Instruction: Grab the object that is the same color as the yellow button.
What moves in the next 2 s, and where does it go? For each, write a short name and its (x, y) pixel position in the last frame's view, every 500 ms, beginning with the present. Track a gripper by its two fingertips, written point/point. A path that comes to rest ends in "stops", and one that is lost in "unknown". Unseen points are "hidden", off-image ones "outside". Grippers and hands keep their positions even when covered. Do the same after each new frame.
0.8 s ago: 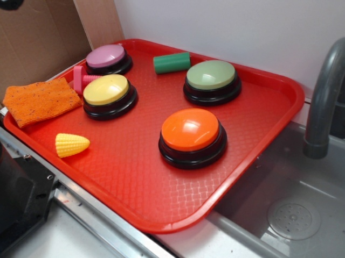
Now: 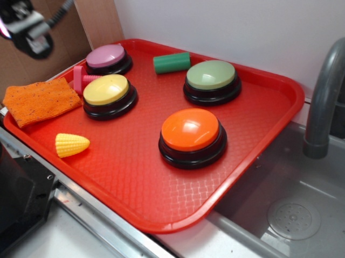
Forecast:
yellow toy corn: (72, 145) (72, 145) (74, 135) (80, 110) (85, 84)
robot's right gripper: (23, 43)/(49, 56) (56, 104)/(80, 125) (60, 140)/(82, 156) (64, 146)/(81, 158) (76, 104)/(94, 116)

